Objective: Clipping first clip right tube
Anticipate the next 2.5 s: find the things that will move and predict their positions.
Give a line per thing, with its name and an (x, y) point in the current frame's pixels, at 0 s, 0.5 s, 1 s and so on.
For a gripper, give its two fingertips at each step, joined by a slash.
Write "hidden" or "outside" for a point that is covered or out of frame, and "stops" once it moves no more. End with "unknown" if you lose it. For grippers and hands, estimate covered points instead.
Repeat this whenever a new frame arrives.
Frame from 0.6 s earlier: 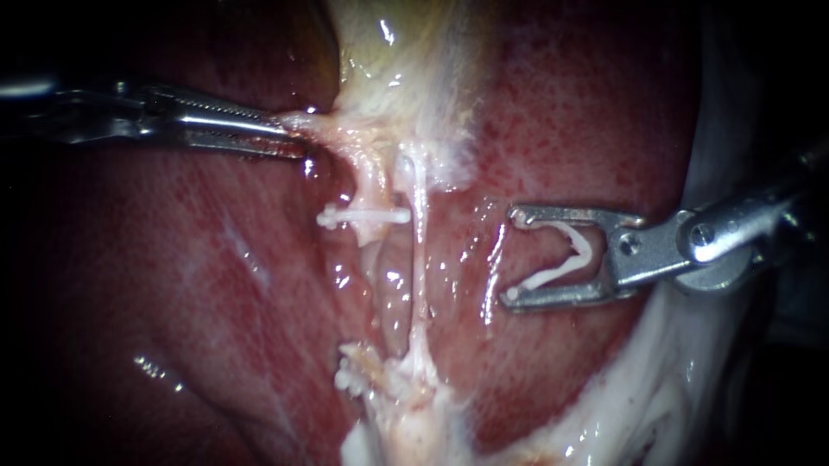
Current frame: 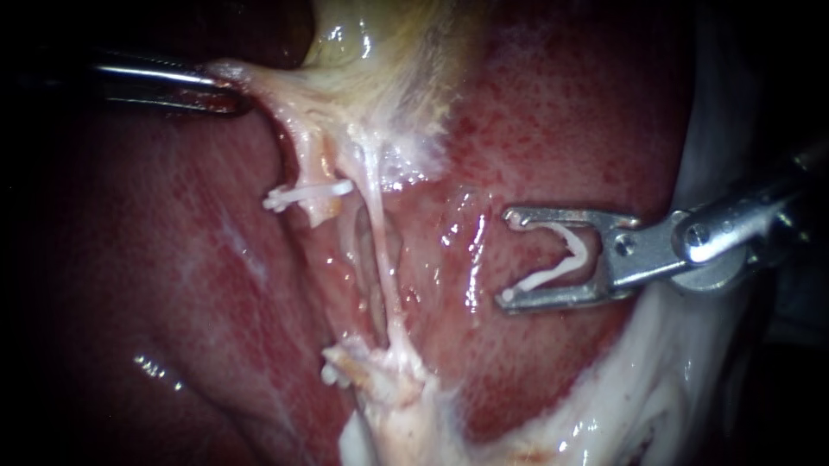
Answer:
white plastic clip: (549, 258) (494, 279) (440, 300) (414, 318) (403, 326) (394, 325)
right gripper: (505, 214)/(499, 304) (454, 239)/(447, 324) (403, 264)/(395, 343) (372, 285)/(368, 359) (356, 299)/(355, 368) (344, 314)/(344, 353)

